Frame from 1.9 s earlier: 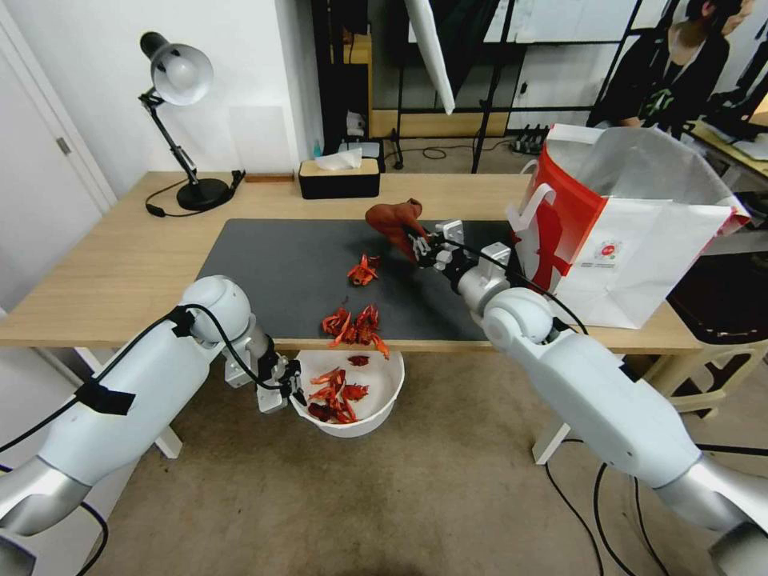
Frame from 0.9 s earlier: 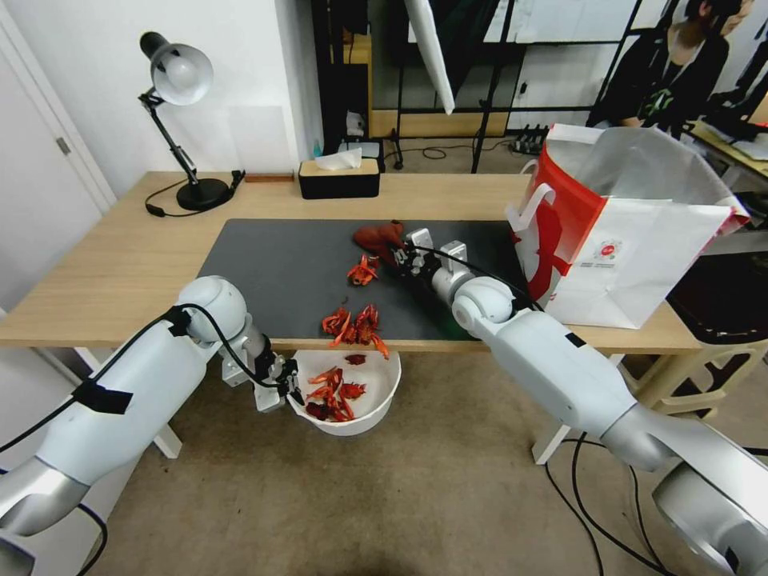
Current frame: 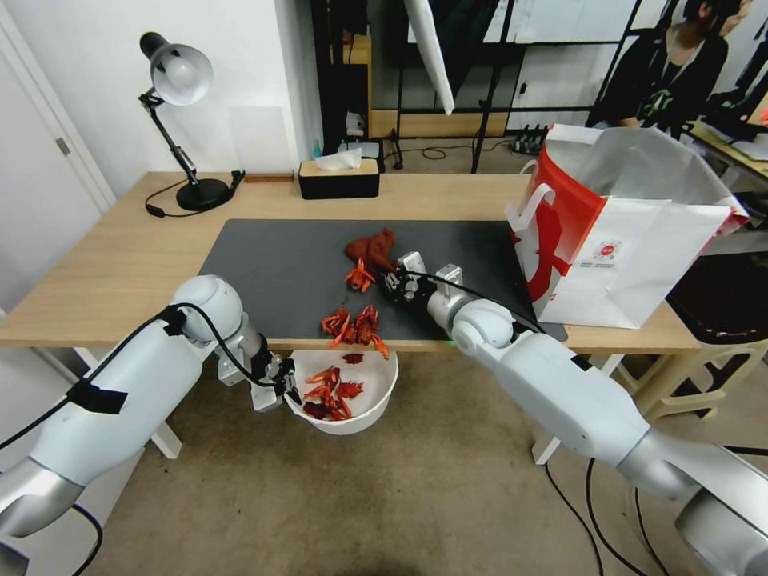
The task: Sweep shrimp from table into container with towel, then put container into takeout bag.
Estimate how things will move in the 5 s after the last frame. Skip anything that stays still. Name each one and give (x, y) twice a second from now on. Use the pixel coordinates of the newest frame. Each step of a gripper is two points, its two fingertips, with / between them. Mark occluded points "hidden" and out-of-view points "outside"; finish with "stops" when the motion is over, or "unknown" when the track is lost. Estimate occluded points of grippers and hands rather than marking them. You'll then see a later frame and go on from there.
reddish-brown towel: (372, 251) (364, 268) (362, 280) (363, 291) (362, 302) (358, 318) (354, 322) (350, 322) (371, 292) (445, 248) (481, 256)
small clump of red shrimp shells: (359, 277) (352, 292) (348, 301) (346, 311) (342, 323) (329, 362) (324, 374) (321, 377) (319, 379) (320, 383) (322, 388)
pile of red shrimp shells: (354, 328) (354, 328) (353, 329) (350, 337) (343, 360) (343, 381) (342, 387) (340, 389) (340, 390) (341, 394) (342, 400)
pile of red shrimp shells: (331, 392) (332, 392) (336, 390) (335, 391) (332, 391) (330, 394) (329, 396) (327, 398) (328, 398) (329, 403) (330, 408)
robot's right gripper: (379, 267)/(378, 268) (372, 280)/(371, 281) (375, 290)/(373, 290) (377, 300)/(376, 301) (374, 311)/(373, 312) (371, 326)/(370, 327) (375, 356)/(373, 357) (364, 360)/(363, 361) (389, 300)/(388, 301) (429, 268)/(428, 269) (483, 261)/(482, 262)

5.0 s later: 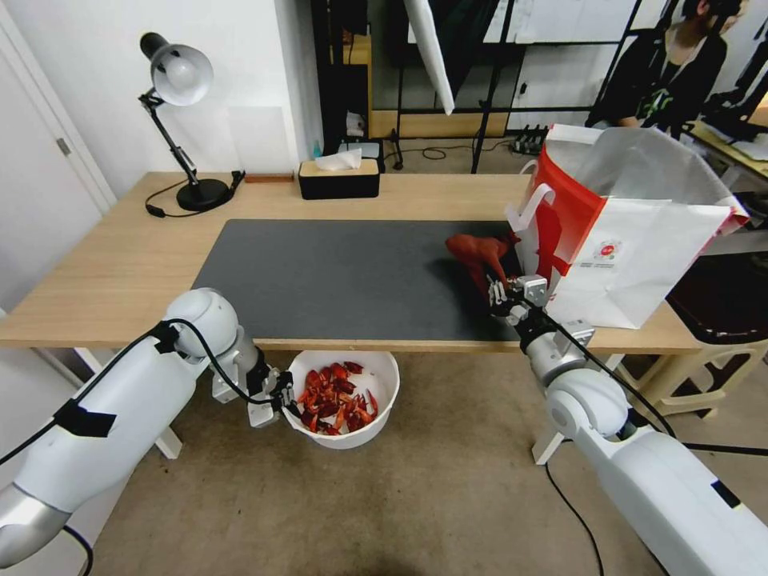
reddish-brown towel: (481, 256) (478, 267) (473, 280) (474, 287) stops
round white plastic container: (342, 397) (341, 398) (338, 398) (338, 400) (340, 407) (349, 431) (357, 425) (362, 374) (367, 323) (383, 278) (417, 240)
small clump of red shrimp shells: (322, 388) (321, 388) (318, 388) (317, 390) (320, 397) (330, 419) (338, 413) (342, 366) (346, 320) (360, 277) (389, 240)
pile of red shrimp shells: (342, 400) (341, 400) (338, 400) (338, 402) (340, 412) (349, 439) (357, 436) (361, 387) (366, 337) (380, 292) (409, 254)
pile of red shrimp shells: (330, 408) (329, 408) (326, 409) (326, 411) (328, 421) (336, 450) (343, 448) (348, 397) (353, 347) (368, 301) (398, 261)
robot's left gripper: (296, 412)/(296, 413) (296, 415)/(296, 415) (291, 417)/(291, 417) (291, 419)/(291, 419) (292, 421)/(292, 421) (299, 453)/(299, 453) (297, 464)/(297, 464) (300, 421)/(299, 421) (309, 357)/(309, 357) (330, 306)/(330, 306) (352, 274)/(351, 275)
robot's right gripper: (483, 261)/(482, 262) (485, 274)/(482, 275) (494, 270)/(467, 273) (518, 264)/(465, 271) (545, 289)/(488, 298) (557, 328)/(497, 335) (558, 333)/(498, 340) (557, 335)/(497, 342) (553, 335)/(494, 342) stops

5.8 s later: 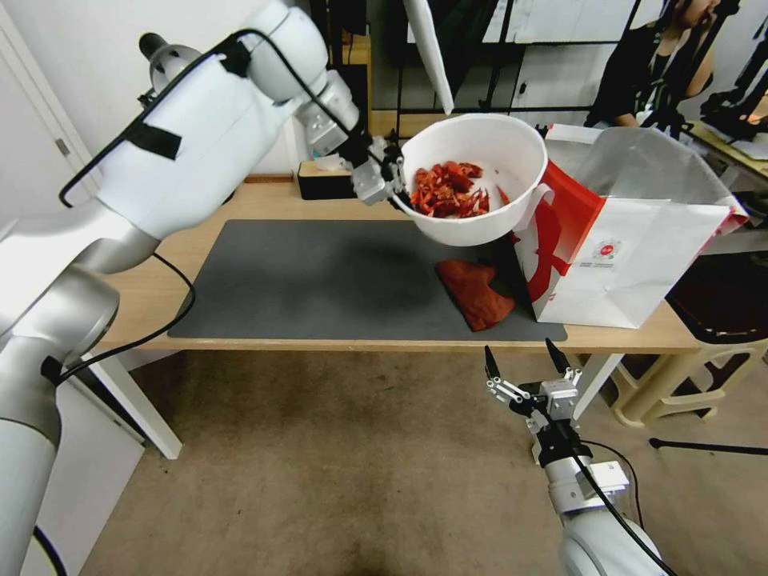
round white plastic container: (470, 179) (510, 152) (550, 125) (592, 107) (636, 96) (631, 81) (626, 86) (622, 95) (618, 105) (614, 114) (623, 99)
small clump of red shrimp shells: (437, 181) (470, 156) (504, 131) (540, 116) (579, 108) (576, 96) (573, 101) (570, 111) (568, 120) (566, 130) (573, 115)
pile of red shrimp shells: (456, 193) (491, 167) (525, 141) (563, 126) (604, 119) (601, 105) (597, 112) (594, 121) (591, 131) (587, 140) (596, 124)
pile of red shrimp shells: (445, 198) (480, 172) (514, 146) (552, 131) (591, 124) (588, 111) (585, 117) (582, 126) (580, 135) (578, 145) (585, 131)
robot's left gripper: (403, 217)/(403, 217) (435, 179)/(435, 179) (473, 155)/(473, 155) (521, 157)/(520, 157) (557, 149)/(556, 150) (548, 137)/(548, 137) (549, 144)/(549, 145) (549, 154)/(549, 154) (550, 156)/(550, 156) (546, 170)/(546, 170) (548, 163)/(548, 163)

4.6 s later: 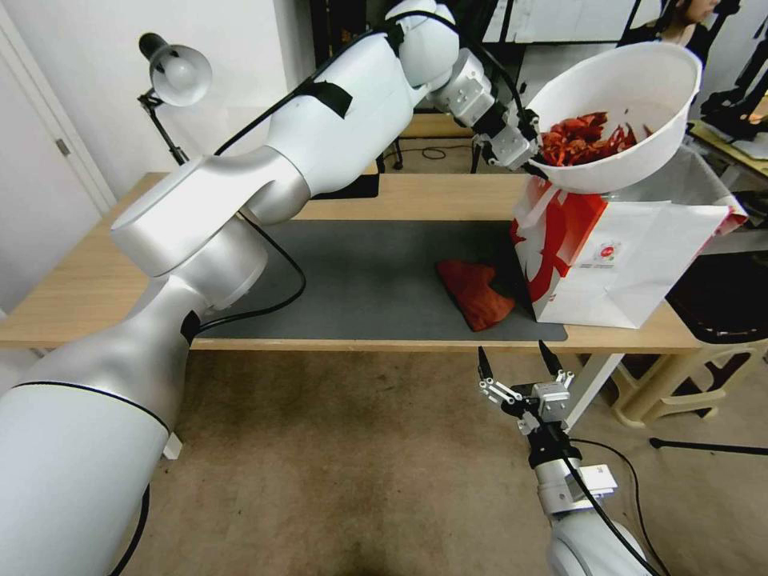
round white plastic container: (613, 116) (626, 94) (631, 91) (627, 117) (604, 181) (593, 218) stops
small clump of red shrimp shells: (565, 132) (575, 111) (580, 109) (576, 129) hidden hidden hidden hidden hidden hidden hidden
pile of red shrimp shells: (587, 142) (598, 120) (604, 119) (599, 138) hidden hidden hidden hidden hidden hidden hidden
pile of red shrimp shells: (577, 146) (587, 127) (592, 125) (588, 143) hidden hidden hidden hidden hidden hidden hidden
robot's left gripper: (546, 174)/(546, 174) (551, 154)/(550, 155) (561, 153)/(560, 153) (555, 170)/(555, 170) (573, 146)/(546, 171) (608, 108)/(557, 169) (605, 52)/(597, 127) (482, 31)/(521, 78) (391, 85)/(438, 111) (282, 170)/(331, 189) (256, 254)/(311, 267)
robot's right gripper: (540, 343)/(482, 349) (540, 343)/(482, 349) (541, 343)/(483, 349) (542, 342)/(483, 347) (539, 341)/(481, 347) (540, 341)/(482, 346) (540, 340)/(482, 345) (543, 338)/(484, 343) (552, 327)/(491, 331) (556, 316)/(494, 318) (576, 309)/(510, 310)

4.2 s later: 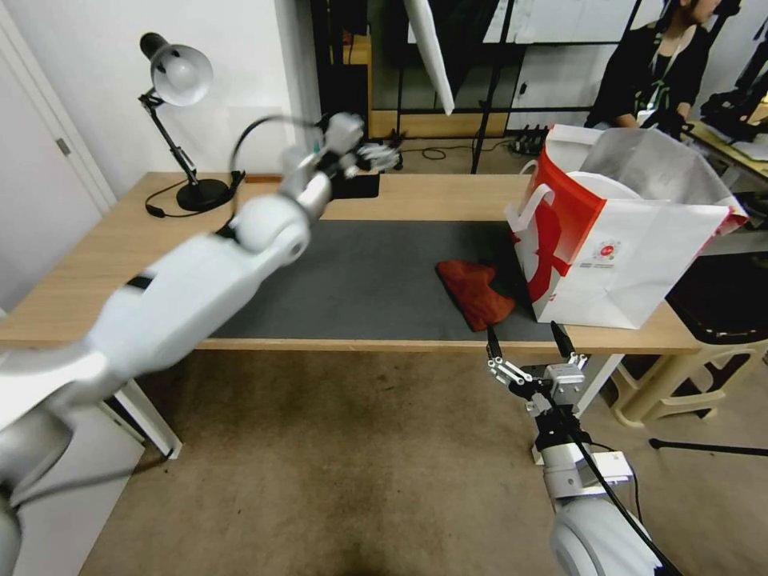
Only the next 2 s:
robot's left gripper: (348, 116)/(395, 139) (262, 201)/(314, 219) (253, 280)/(308, 289) (239, 280)/(295, 288) (240, 279)/(295, 287)
robot's right gripper: (553, 323)/(492, 326) (562, 310)/(499, 312) (579, 307)/(512, 308) (570, 309)/(505, 312) (569, 310)/(504, 313)

